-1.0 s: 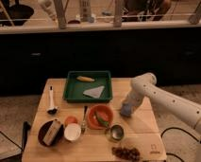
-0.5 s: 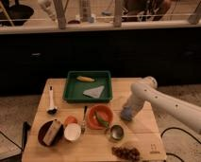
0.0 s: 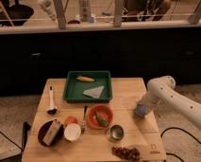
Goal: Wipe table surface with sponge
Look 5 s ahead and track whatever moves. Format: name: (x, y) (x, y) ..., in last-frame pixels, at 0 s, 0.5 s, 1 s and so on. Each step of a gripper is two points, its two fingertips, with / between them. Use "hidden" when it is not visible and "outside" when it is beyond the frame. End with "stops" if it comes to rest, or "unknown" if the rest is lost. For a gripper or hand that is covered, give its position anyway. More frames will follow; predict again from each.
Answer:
blue sponge: (141, 111) (139, 108) (126, 111) (130, 114) (139, 112) (134, 109) (129, 109) (135, 108) (135, 104) stops
robot's right gripper: (144, 112)/(143, 111) (143, 109)/(142, 108) (129, 112)/(128, 111) (132, 115)/(130, 115) (145, 113)/(144, 112) (142, 109)/(141, 108) (129, 112)/(128, 111) (138, 110)/(137, 109) (140, 105)/(139, 104) stops

